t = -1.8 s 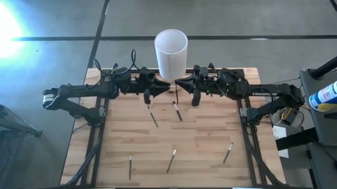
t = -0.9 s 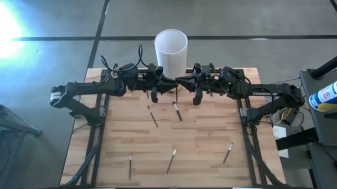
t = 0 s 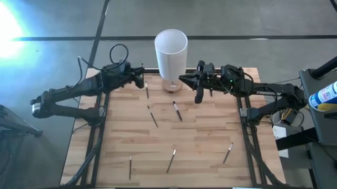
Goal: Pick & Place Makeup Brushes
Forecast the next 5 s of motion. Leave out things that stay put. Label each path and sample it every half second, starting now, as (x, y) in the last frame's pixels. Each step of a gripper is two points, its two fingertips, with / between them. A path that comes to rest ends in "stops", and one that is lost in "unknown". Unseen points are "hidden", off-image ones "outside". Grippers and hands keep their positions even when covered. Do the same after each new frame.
slim black makeup brush: (143, 73) (124, 65) (120, 72) hidden hidden hidden hidden hidden (119, 75) (119, 75) hidden
thick black makeup brush: (177, 111) (177, 111) (177, 111) (177, 111) (177, 111) (177, 111) (178, 111) (179, 110) (180, 110) (175, 102) (170, 92)
robot's left gripper: (143, 68)/(143, 68) (121, 54)/(121, 53) (117, 59)/(117, 59) (118, 65)/(119, 65) (120, 64)/(121, 64) (133, 78)/(133, 78) (140, 92)/(140, 92) (140, 92)/(140, 92) (141, 94)/(141, 94) (142, 92)/(142, 92) (151, 82)/(151, 85)
robot's right gripper: (179, 78)/(179, 77) (179, 78)/(179, 78) (179, 77)/(179, 77) (179, 77)/(179, 77) (183, 79)/(183, 79) (187, 99)/(187, 99) (179, 108)/(180, 108) (173, 107)/(177, 105) (174, 105)/(174, 105) (171, 100)/(171, 100) (166, 82)/(166, 82)

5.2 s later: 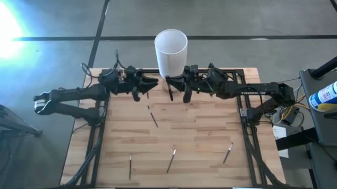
thick black makeup brush: (170, 88) (170, 87) (171, 86) (164, 83) (147, 77) (131, 72) hidden hidden hidden hidden (120, 74)
robot's left gripper: (158, 80)/(158, 83) (170, 81)/(169, 84) (171, 81)/(171, 83) (166, 74)/(166, 74) (140, 61)/(141, 61) (119, 55)/(119, 55) (115, 65)/(116, 65) (117, 69)/(119, 68) (123, 69)/(123, 69) (139, 89)/(139, 89) (142, 90)/(142, 90)
robot's right gripper: (167, 79)/(167, 79) (168, 77)/(168, 76) (168, 77)/(168, 76) (174, 75)/(175, 71) (184, 71)/(184, 71) (183, 73)/(183, 73) (183, 73)/(183, 73) (183, 73)/(183, 73) (185, 80)/(185, 80) (192, 86)/(192, 86) (199, 86)/(199, 86)

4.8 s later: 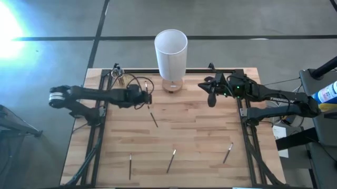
small black brush with silver ferrule: (147, 90) (147, 90) (147, 90) (144, 87) (140, 83) (136, 79) (129, 76) (122, 74) hidden hidden hidden
robot's left gripper: (141, 96)/(141, 96) (142, 85)/(142, 85) (142, 81)/(145, 81) (144, 81)/(146, 80) (144, 79)/(144, 79) (135, 64)/(135, 64) (120, 58)/(120, 58) (114, 55)/(114, 55) (116, 53)/(116, 53) (117, 58)/(117, 58) (118, 64)/(118, 64)
robot's right gripper: (198, 85)/(198, 85) (199, 86)/(199, 86) (199, 86)/(199, 86) (199, 85)/(199, 85) (199, 85)/(199, 85) (199, 85)/(199, 85) (199, 82)/(199, 82) (200, 80)/(200, 80) (201, 76)/(201, 76) stops

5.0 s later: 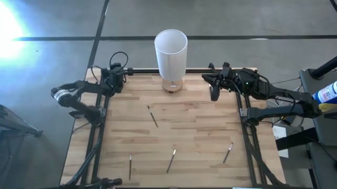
long thin black makeup brush: (131, 166) (131, 166) (131, 166) (131, 166) (131, 166) (131, 166) (131, 166) (131, 166) (143, 157) (167, 132) (183, 113)
robot's left gripper: (118, 64)/(118, 64) (117, 64)/(119, 64) (127, 68)/(128, 68) (143, 101)/(143, 101) (144, 127)/(144, 127) (138, 148)/(139, 148) (130, 150)/(133, 151) (130, 153)/(132, 153) (139, 148)/(139, 148) (167, 120)/(167, 120) (184, 101)/(184, 101)
robot's right gripper: (202, 76)/(202, 76) (204, 79)/(204, 79) (205, 82)/(205, 82) (203, 88)/(203, 88) (198, 98)/(198, 98) (196, 103)/(196, 103) (196, 104)/(196, 104) (196, 104)/(196, 104) (198, 104)/(198, 104) (198, 109)/(198, 109) (193, 113)/(193, 112)

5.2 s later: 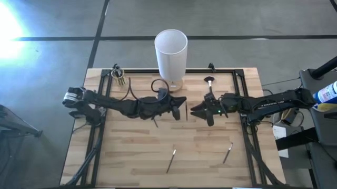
long thin black makeup brush: (186, 109) (188, 105) (191, 102) (191, 102) (189, 102) (188, 102) (177, 93) (146, 79) (128, 75) (125, 75) (122, 75)
robot's left gripper: (186, 97)/(186, 97) (186, 94)/(186, 94) (182, 92)/(183, 93) (186, 96)/(187, 99) (187, 95)/(188, 98) (188, 96)/(189, 99) (183, 90)/(183, 90) (149, 72)/(149, 72) (117, 58)/(117, 58) (117, 62)/(117, 62) (118, 67)/(120, 66)
robot's right gripper: (190, 113)/(190, 110) (184, 113)/(184, 110) (188, 107)/(188, 107) (187, 106)/(187, 106) stops

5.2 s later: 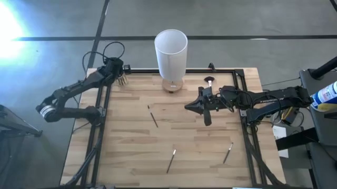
thin black brush with silver ferrule: (228, 153) (228, 153) (228, 153) (228, 153) (228, 153) (228, 153) (228, 153) (221, 150) (207, 143) (193, 128) (184, 117)
robot's left gripper: (116, 67)/(119, 66) (131, 71)/(131, 71) (149, 98)/(149, 98) (148, 104)/(148, 104) (148, 106)/(148, 106) (149, 106)/(149, 106) (149, 106)/(149, 106) (149, 106)/(149, 106) (150, 106)/(150, 106) (151, 103)/(151, 104) (154, 105)/(154, 108)
robot's right gripper: (185, 107)/(185, 107) (194, 106)/(194, 106) (195, 118)/(195, 118) (217, 140)/(217, 140) (230, 143)/(232, 143) (228, 145)/(233, 145) (225, 144)/(227, 144) (219, 143)/(220, 142) (206, 136)/(206, 135) (191, 122)/(191, 122) (180, 104)/(180, 104)

